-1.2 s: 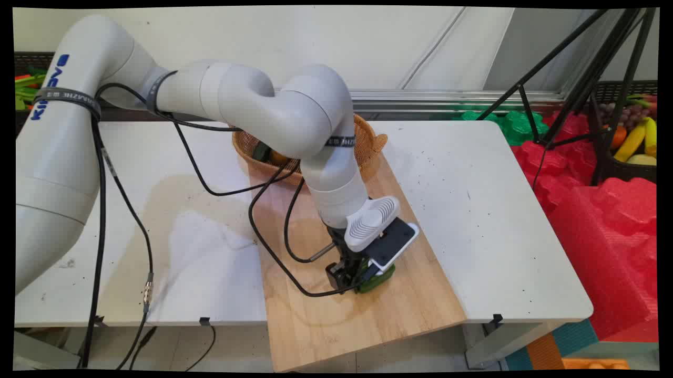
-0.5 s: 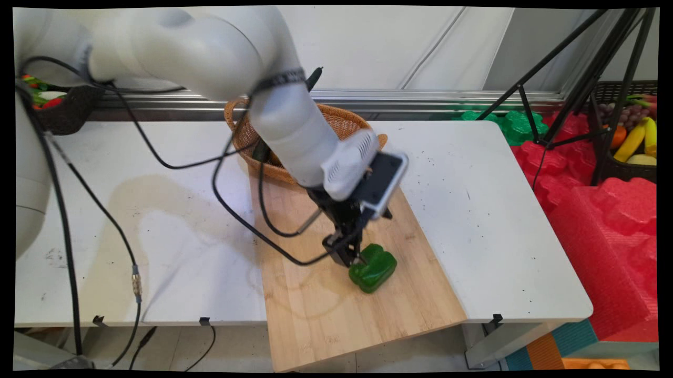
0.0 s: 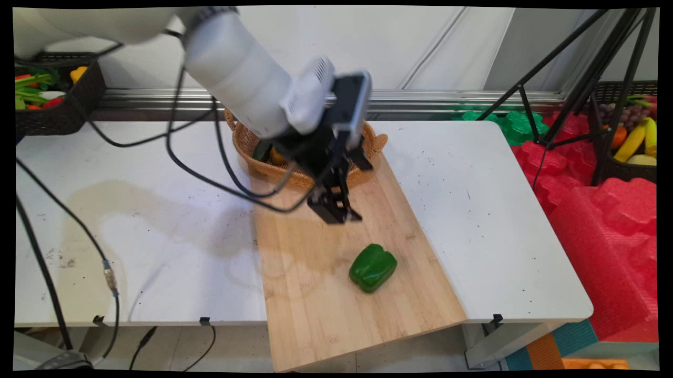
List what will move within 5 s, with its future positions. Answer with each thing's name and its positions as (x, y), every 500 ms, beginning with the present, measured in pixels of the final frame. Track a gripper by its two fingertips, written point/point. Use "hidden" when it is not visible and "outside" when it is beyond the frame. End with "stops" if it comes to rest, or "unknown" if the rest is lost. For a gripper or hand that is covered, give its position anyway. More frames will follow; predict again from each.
long dark green cucumber: (287, 113) (287, 113) (287, 113) (287, 113) (287, 113) (287, 113) (287, 113) (287, 113) (287, 103) (288, 79) (289, 54)
black two-finger gripper: (359, 219)/(370, 168) (339, 170)/(336, 123) (318, 128)/(303, 93) (303, 101)/(286, 82) (293, 87)/(281, 77) (288, 85)/(277, 76) (292, 97)/(278, 86) (296, 109)/(282, 98) (298, 105)/(283, 94) (298, 82)/(285, 72) (299, 59)/(286, 50)

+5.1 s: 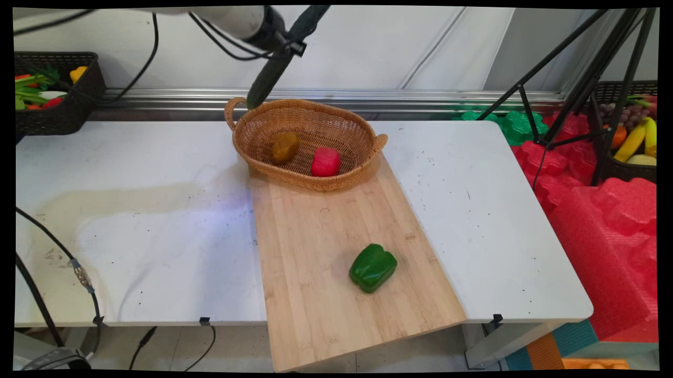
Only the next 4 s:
long dark green cucumber: (289, 47) (318, 50) (346, 53) (354, 105) (349, 155) (345, 190) (345, 209) (344, 219) (343, 226)
black two-finger gripper: (299, 53)/(286, 44) (318, 61)/(308, 48) (336, 69)/(330, 51) (337, 116)/(336, 98) (331, 163)/(336, 145) (328, 196)/(334, 178) (326, 214)/(334, 197) (325, 225)/(331, 208) (324, 231)/(330, 214)

